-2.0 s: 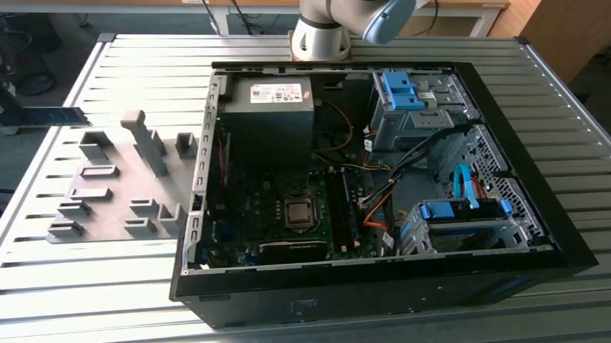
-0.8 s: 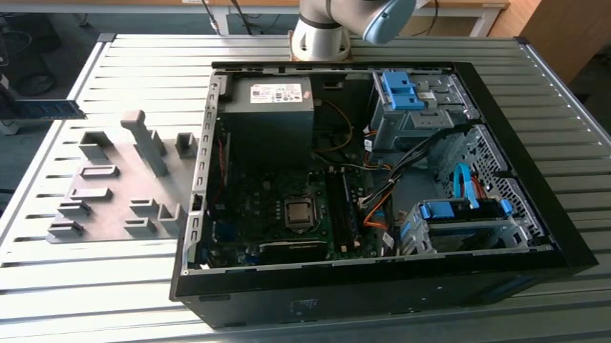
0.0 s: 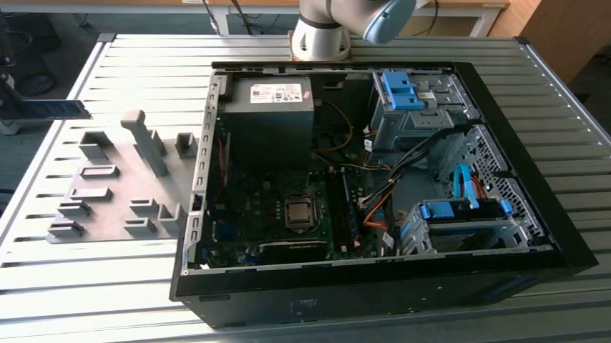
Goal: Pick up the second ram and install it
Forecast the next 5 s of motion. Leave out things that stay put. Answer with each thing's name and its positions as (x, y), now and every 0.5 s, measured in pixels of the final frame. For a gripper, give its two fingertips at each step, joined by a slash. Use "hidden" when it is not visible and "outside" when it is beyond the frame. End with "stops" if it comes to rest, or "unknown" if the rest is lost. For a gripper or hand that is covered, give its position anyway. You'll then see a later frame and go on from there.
blue RAM stick: (17, 110) (22, 110) (27, 110) (30, 110) (32, 110) (33, 110) (34, 110) (35, 110) (37, 110) stops
gripper: (33, 127)/(31, 129) (37, 126)/(36, 129) (42, 126)/(41, 129) (46, 126)/(44, 129) (47, 126)/(46, 129) (48, 126)/(47, 129) (49, 126)/(48, 129) (50, 126)/(49, 129) (51, 126)/(50, 129) stops

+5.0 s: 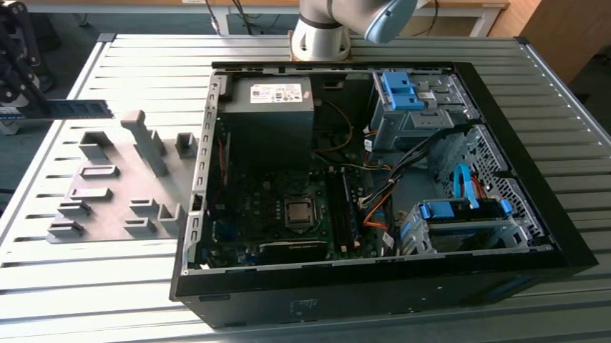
blue RAM stick: (41, 110) (44, 110) (47, 110) (49, 110) (52, 110) (54, 110) (57, 110) (59, 110) (62, 110) (64, 110) (67, 110)
gripper: (55, 126)/(54, 129) (58, 126)/(56, 129) (60, 126)/(59, 129) (63, 126)/(61, 129) (65, 126)/(64, 129) (67, 126)/(66, 129) (69, 126)/(68, 129) (71, 126)/(70, 129) (73, 126)/(72, 129) stops

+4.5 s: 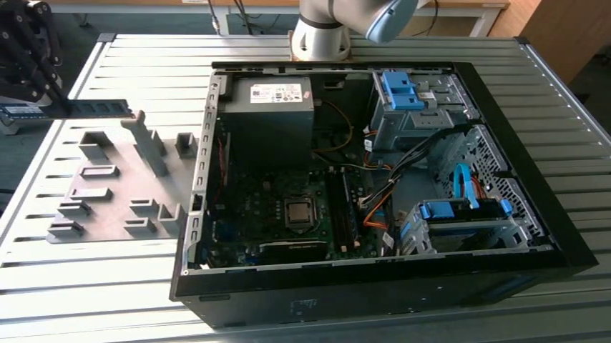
blue RAM stick: (64, 110) (67, 110) (69, 110) (72, 109) (74, 109) (77, 109) (80, 109) (82, 109) (85, 109) (88, 109) (91, 109)
gripper: (75, 126)/(74, 129) (77, 126)/(76, 129) (80, 126)/(79, 129) (83, 126)/(82, 129) (85, 126)/(84, 129) (88, 126)/(86, 129) (90, 126)/(89, 129) (93, 126)/(92, 128) (95, 126)/(94, 128) stops

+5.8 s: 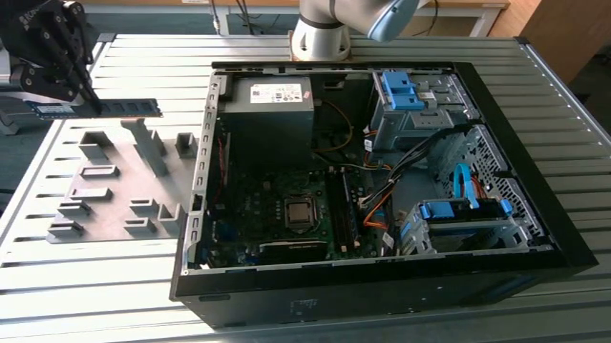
blue RAM stick: (95, 109) (97, 109) (100, 109) (103, 109) (105, 109) (107, 109) (110, 109) (113, 108) (116, 108) (119, 108) (121, 108)
gripper: (103, 126)/(102, 128) (106, 126)/(105, 128) (108, 126)/(107, 128) (111, 126)/(110, 128) (113, 126)/(112, 128) (115, 126)/(114, 128) (117, 125)/(116, 128) (120, 125)/(119, 128) (123, 125)/(122, 128) (126, 125)/(125, 128) (128, 125)/(127, 128)

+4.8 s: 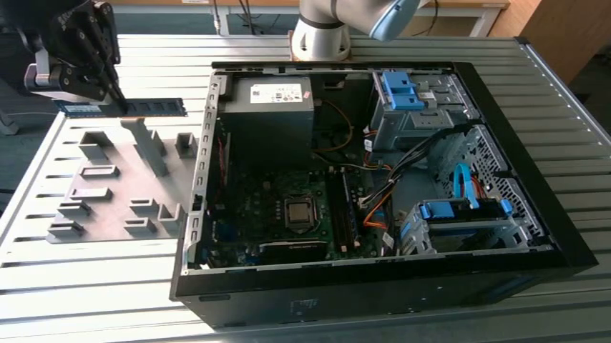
blue RAM stick: (120, 108) (123, 108) (126, 108) (128, 108) (131, 108) (133, 108) (135, 108) (137, 108) (140, 108) (144, 108) (148, 108)
gripper: (127, 125)/(126, 128) (130, 125)/(129, 128) (132, 125)/(131, 128) (135, 125)/(134, 128) (137, 125)/(136, 128) (138, 125)/(138, 128) (140, 125)/(139, 128) (142, 125)/(141, 128) (144, 125)/(143, 128) (147, 125)/(146, 128) (151, 125)/(150, 128)

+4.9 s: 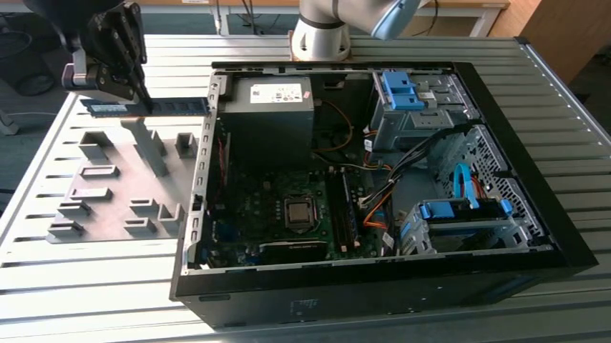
blue RAM stick: (147, 108) (151, 107) (155, 107) (159, 107) (164, 107) (168, 107) (172, 107) (176, 107) (179, 106) (182, 106) (184, 106)
gripper: (149, 125)/(149, 128) (155, 125)/(154, 128) (160, 125)/(159, 128) (163, 125)/(163, 128) (167, 125)/(166, 127) (170, 125)/(170, 127) (174, 125)/(173, 127) (177, 125)/(177, 127) (181, 125)/(180, 127) (184, 125)/(183, 127) (186, 125)/(186, 127)

